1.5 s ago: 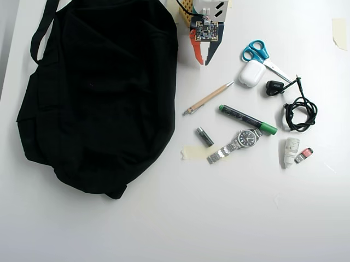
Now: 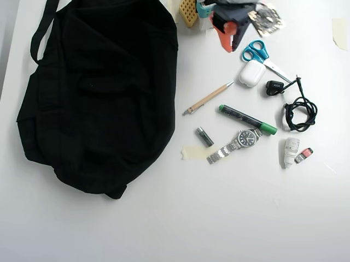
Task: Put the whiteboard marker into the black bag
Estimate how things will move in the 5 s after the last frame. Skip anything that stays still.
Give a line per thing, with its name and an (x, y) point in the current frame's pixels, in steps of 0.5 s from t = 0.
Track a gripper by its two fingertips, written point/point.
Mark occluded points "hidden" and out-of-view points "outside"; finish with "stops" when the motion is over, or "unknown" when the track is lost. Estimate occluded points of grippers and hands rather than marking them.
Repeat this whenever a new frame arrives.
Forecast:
green-capped whiteboard marker: (248, 120) (248, 120) (248, 120) (248, 120) (248, 120) (248, 120) (219, 116) (190, 113) (154, 107) (106, 91) (107, 93)
gripper: (233, 53)/(233, 53) (236, 75)/(236, 75) (240, 109)/(240, 109) (250, 110)/(243, 118) (246, 115)/(236, 126) (242, 112)/(236, 119) (242, 113)/(240, 115) (228, 115)/(225, 116) (153, 104)/(150, 103) (115, 75)/(101, 67) (196, 65)/(195, 65)

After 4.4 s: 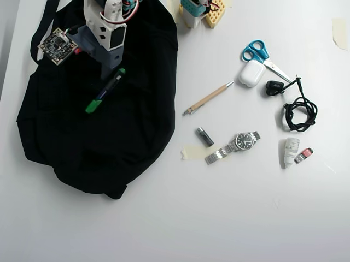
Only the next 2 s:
gripper: (101, 81)/(84, 70) (191, 64)/(191, 64) (197, 65)/(197, 65) stops

